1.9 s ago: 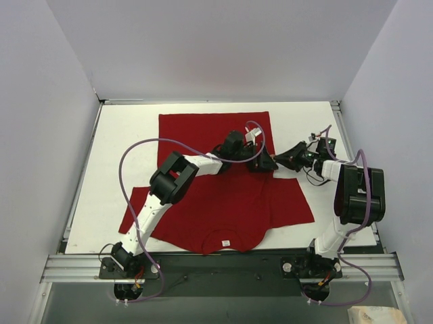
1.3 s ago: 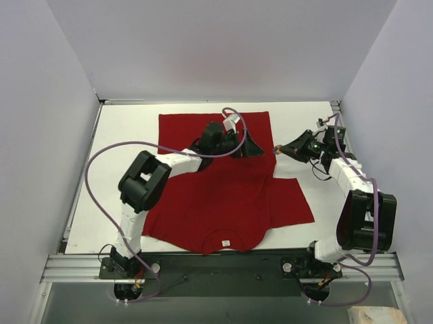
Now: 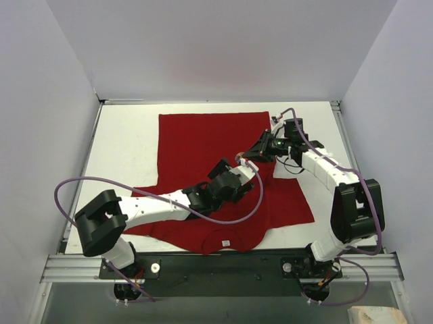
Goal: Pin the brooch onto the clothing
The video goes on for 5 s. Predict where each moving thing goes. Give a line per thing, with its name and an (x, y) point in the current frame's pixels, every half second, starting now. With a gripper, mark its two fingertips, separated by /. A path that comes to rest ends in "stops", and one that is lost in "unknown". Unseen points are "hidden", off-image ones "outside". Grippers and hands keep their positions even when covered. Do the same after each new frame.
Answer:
round brooch: (240, 158) (254, 155) (254, 154) (224, 152) (217, 155) (215, 157) (214, 154) (215, 157) (222, 163) (221, 173) (221, 172)
robot's left gripper: (223, 169)/(239, 184) (236, 165)/(243, 171) (239, 166)/(239, 166) (218, 156)/(218, 156) (211, 158)/(211, 158) (212, 160)/(212, 160) (211, 157)/(211, 157) (207, 155)/(210, 159) (205, 147)/(209, 154) (211, 164)/(213, 167) (220, 170)/(220, 171)
robot's right gripper: (243, 157)/(244, 158) (241, 161)/(242, 163) (241, 161)/(242, 163) (238, 151)/(247, 158) (231, 143)/(237, 147) (218, 156)/(221, 156) (214, 151)/(215, 151) (215, 154)/(215, 154) (221, 162)/(222, 161) (219, 171)/(219, 170) (220, 172)/(221, 171)

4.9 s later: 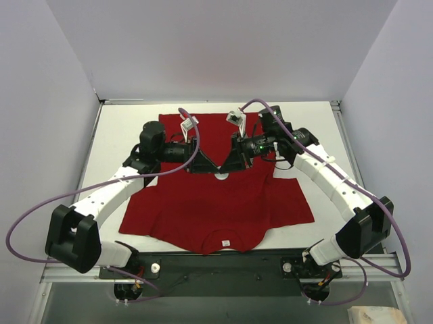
round brooch: (221, 173) (220, 169) (214, 161) (205, 149) (204, 145) (205, 143) (209, 144) (210, 162) (210, 178) stops
robot's left gripper: (218, 168)/(219, 170) (221, 168)/(221, 168) (210, 161)/(210, 161) (200, 148)/(200, 148) (201, 146)/(201, 146) (201, 144)/(201, 144) (198, 134)/(207, 142) (203, 159)/(208, 167) (206, 172)/(208, 176) (210, 177)/(210, 177) (206, 174)/(206, 174)
robot's right gripper: (219, 171)/(220, 170) (218, 170)/(223, 163) (219, 164)/(230, 154) (216, 149)/(220, 146) (211, 146)/(212, 145) (207, 146)/(207, 146) (212, 146)/(212, 146) (221, 170)/(222, 169) (214, 179)/(214, 177) (215, 181)/(215, 179) (212, 178)/(221, 164)

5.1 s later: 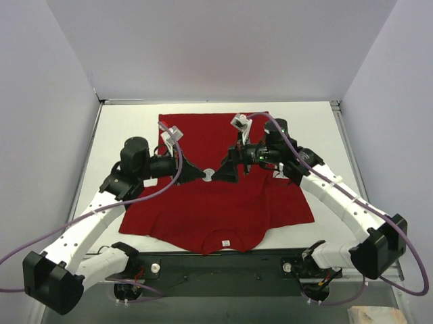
round brooch: (209, 175) (203, 159) (202, 153) (203, 152) (203, 150) (203, 149) (205, 150) (209, 154) (209, 156) (205, 154) (196, 139)
robot's left gripper: (205, 173)/(205, 173) (198, 157)/(198, 157) (198, 153)/(198, 153) (200, 153)/(200, 153) (200, 152)/(200, 152) (200, 148)/(200, 148) (203, 151)/(203, 151) (207, 153)/(207, 153) (206, 157)/(206, 157) (202, 154)/(202, 154) (194, 139)/(194, 139)
robot's right gripper: (212, 177)/(221, 163) (207, 154)/(214, 148) (204, 153)/(206, 150) (203, 154)/(204, 153) (202, 153)/(202, 152) (201, 150)/(202, 149) (203, 154)/(204, 153) (205, 158)/(207, 157) (217, 176)/(228, 160) (224, 161)/(237, 147) (222, 157)/(236, 148)

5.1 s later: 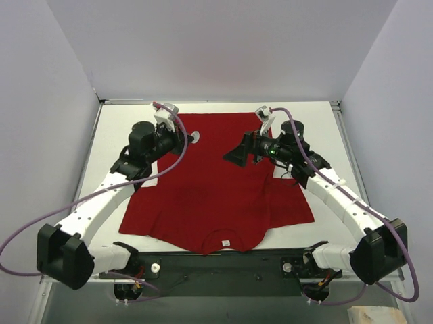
round brooch: (195, 137) (183, 148) hidden hidden hidden hidden hidden hidden hidden hidden (204, 186)
red T-shirt: (217, 187) (217, 187) (217, 187) (217, 187) (217, 187) (217, 187) (218, 187) (219, 186) (221, 185) (224, 184) (230, 184)
robot's left gripper: (192, 137)/(192, 137) (182, 149)/(182, 149) (181, 168)/(181, 168) (177, 188)/(177, 188) (175, 186)/(175, 186) (176, 189)/(176, 189) (181, 191)/(181, 191) (187, 195)/(187, 195) (197, 195)/(197, 195) (199, 192)/(199, 192) (205, 188)/(205, 188)
robot's right gripper: (224, 156)/(238, 148) (229, 161)/(246, 158) (232, 163)/(251, 163) (232, 165)/(251, 166) (236, 164)/(255, 166) (245, 163)/(265, 169) (249, 162)/(269, 168) (250, 163)/(270, 169) (250, 164)/(270, 170) (239, 171)/(258, 176) (221, 172)/(238, 174)

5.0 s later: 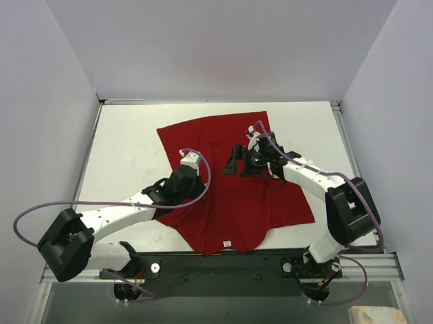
round brooch: (204, 186) (205, 185) (206, 184) (207, 182) (206, 181) (205, 180) (204, 179) (206, 180) (207, 179) (211, 174) (216, 170)
red T-shirt: (230, 184) (231, 184) (233, 184) (233, 184) (233, 184) (233, 184) (234, 184) (234, 184) (234, 184) (238, 183) (242, 182)
robot's left gripper: (204, 188)/(204, 188) (205, 187)/(205, 187) (205, 185)/(205, 185) (207, 184)/(207, 184) (207, 182)/(207, 182) (204, 181)/(204, 181) (203, 180)/(203, 180) (204, 180)/(204, 180) (205, 179)/(205, 179) (208, 170)/(208, 170) (213, 170)/(213, 170)
robot's right gripper: (222, 172)/(240, 175) (212, 174)/(221, 176) (210, 178)/(212, 178) (210, 177)/(211, 178) (210, 177)/(211, 177) (209, 178)/(210, 178) (208, 177)/(209, 177) (209, 178)/(210, 178) (210, 178)/(211, 178) (213, 172)/(228, 169) (226, 164)/(244, 159)

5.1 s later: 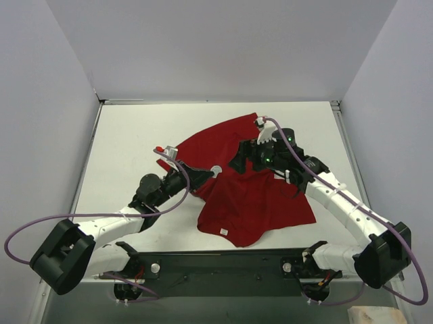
round brooch: (216, 171) (216, 181) (214, 185) (215, 187) (216, 187) (216, 186) (216, 186) (216, 186) (216, 185) stops
red T-shirt: (242, 182) (242, 184) (242, 186) (242, 187) (242, 189) (242, 190) stops
robot's left gripper: (213, 171)/(213, 171) (213, 181)/(213, 181) (212, 184)/(212, 184) (211, 187)/(211, 187) (212, 186)/(212, 186) (213, 186)/(213, 186) (213, 184)/(213, 184) (213, 184)/(213, 184) (214, 183)/(214, 183) (214, 180)/(214, 180) (216, 180)/(216, 180)
robot's right gripper: (228, 164)/(247, 158) (221, 180)/(230, 167) (219, 186)/(225, 176) (222, 192)/(225, 181) (222, 193)/(223, 184) (218, 193)/(219, 188) (217, 193)/(217, 189) (217, 192)/(217, 190) (215, 192)/(215, 190) stops

